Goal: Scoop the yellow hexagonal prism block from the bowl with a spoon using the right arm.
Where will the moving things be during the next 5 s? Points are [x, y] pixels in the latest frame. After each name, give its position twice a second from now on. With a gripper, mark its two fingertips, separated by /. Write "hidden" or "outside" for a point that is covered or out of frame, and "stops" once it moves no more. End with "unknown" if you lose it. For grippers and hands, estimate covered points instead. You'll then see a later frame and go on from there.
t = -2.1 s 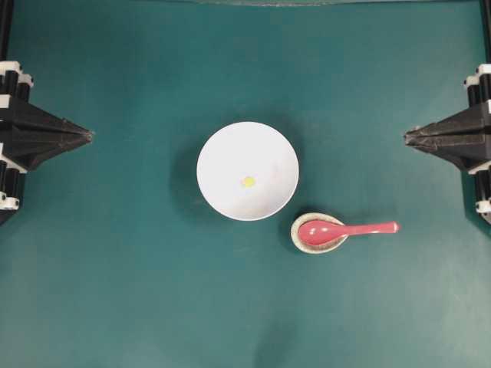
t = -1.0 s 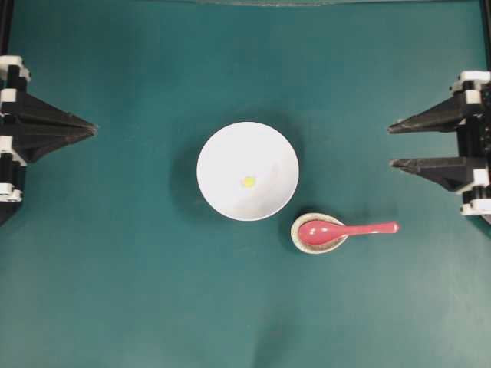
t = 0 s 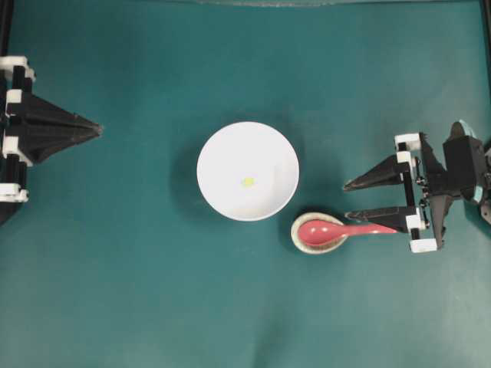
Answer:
red spoon: [344, 232] [344, 232] [344, 232] [344, 232] [344, 232] [344, 232] [343, 232] [336, 234] [331, 216] [329, 198] [319, 185]
robot's left gripper: [101, 124]/[101, 132] [110, 124]/[109, 132] [110, 129]/[109, 137] stops
robot's right gripper: [354, 224]/[348, 178] [359, 240]/[353, 195] [357, 249]/[351, 206] [359, 249]/[354, 206] [361, 249]/[357, 207] [358, 252]/[353, 210] [357, 247]/[353, 215] [349, 248]/[346, 221] [344, 228]/[342, 201] [340, 210]/[338, 181] [347, 215]/[342, 185]

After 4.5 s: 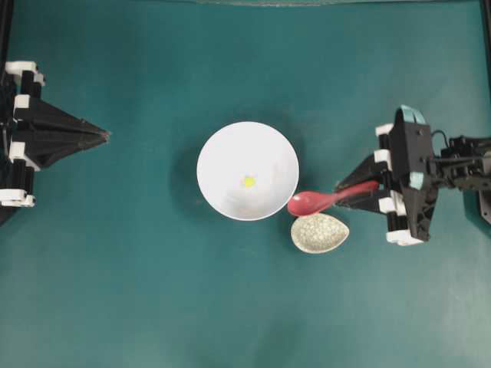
red spoon: [330, 199] [319, 186] [309, 173] [298, 167] [288, 170] [273, 170] [257, 165] [250, 162] [245, 162] [242, 163] [238, 164]
yellow hexagonal prism block: [249, 182] [249, 182] [249, 182] [249, 182] [249, 182] [240, 179] [222, 172] [214, 168] [211, 167] [208, 166] [206, 167]
robot's right gripper: [340, 210]/[338, 181] [347, 217]/[343, 187] [330, 179]/[329, 150] [302, 180]/[302, 153] [291, 182]/[291, 155] [277, 180]/[277, 154] [261, 174]/[262, 147] [256, 171]/[257, 144] [251, 171]/[252, 144] [248, 172]/[249, 144] [246, 174]/[247, 146]

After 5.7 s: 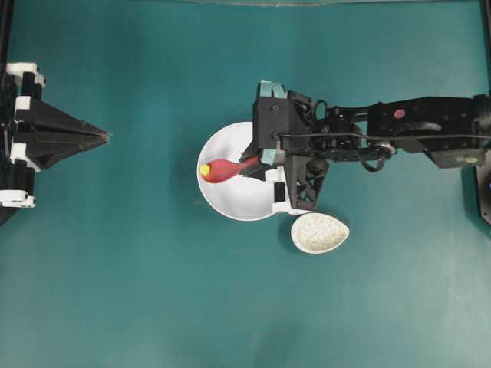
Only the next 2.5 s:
red spoon: [233, 167] [248, 151] [288, 138] stops
yellow hexagonal prism block: [205, 169] [207, 151] [250, 138] [250, 137] stops
robot's right gripper: [244, 178]/[244, 150] [261, 165]/[261, 133] [306, 155]/[306, 119] stops

